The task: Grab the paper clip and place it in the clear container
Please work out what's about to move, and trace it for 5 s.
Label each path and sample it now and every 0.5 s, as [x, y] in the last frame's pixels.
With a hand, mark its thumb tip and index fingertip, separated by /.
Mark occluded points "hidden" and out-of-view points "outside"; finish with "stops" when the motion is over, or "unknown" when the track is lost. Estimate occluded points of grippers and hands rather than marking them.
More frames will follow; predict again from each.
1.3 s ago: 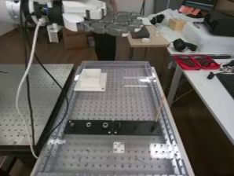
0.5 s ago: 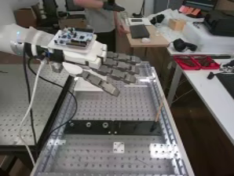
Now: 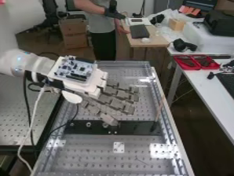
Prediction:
five-fingered robot hand: [116, 96]/[139, 90] [117, 111]/[137, 105] [118, 126]/[135, 120] [119, 139]/[134, 132] [121, 142]/[135, 136] [121, 142]/[136, 136] [121, 144]/[135, 138] [120, 145]/[133, 141] [119, 146]/[129, 143] [119, 147]/[126, 145] [118, 147]/[124, 145]
human hand in black glove on the left: [120, 16]/[126, 17] [122, 21]/[128, 22] [125, 26]/[130, 27] [127, 30]/[132, 32] [128, 32]/[133, 33] [128, 32]/[133, 34] [128, 34]/[133, 35] [128, 35]/[133, 36] stops

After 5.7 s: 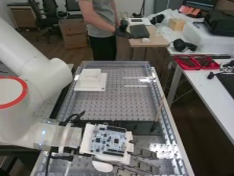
five-fingered robot hand: [119, 146]/[123, 146] [119, 146]/[123, 146] [123, 138]/[128, 137] [125, 97]/[130, 96] [127, 55]/[132, 55] [131, 50]/[135, 49] [141, 61]/[145, 60] [142, 67]/[146, 67] [139, 72]/[147, 71] [138, 71]/[151, 69] [132, 65]/[148, 62]
human hand in black glove on the left: [129, 36]/[133, 37] [129, 36]/[133, 37] [130, 27]/[133, 27] [129, 18]/[131, 17] [127, 8]/[129, 7] [129, 10]/[132, 9] [133, 15]/[136, 15] [133, 17]/[136, 17] [132, 19]/[137, 19] [130, 15]/[135, 15] [126, 9]/[131, 8]
bare human hand on the right: outside outside [129, 32]/[127, 35] [128, 32]/[127, 37] [128, 33]/[127, 38] [128, 32]/[126, 36] [127, 31]/[125, 35] [127, 32]/[124, 36] [126, 31]/[124, 36] [129, 28]/[127, 33] [132, 28]/[133, 31]

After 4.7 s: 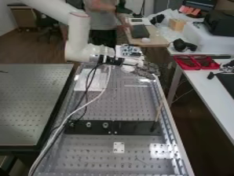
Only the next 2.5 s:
five-fingered robot hand: [137, 70]/[153, 67] [128, 61]/[146, 59] [119, 53]/[138, 52] [115, 48]/[135, 45] [112, 43]/[133, 39] [110, 40]/[131, 34]
human hand in black glove on the left: [128, 11]/[133, 11] [125, 7]/[130, 7] [121, 2]/[126, 2] outside outside outside
bare human hand on the right: [131, 27]/[130, 31] [132, 29]/[135, 31] [134, 31]/[139, 31] [130, 29]/[134, 30] [126, 26]/[126, 28] [122, 23]/[120, 27]

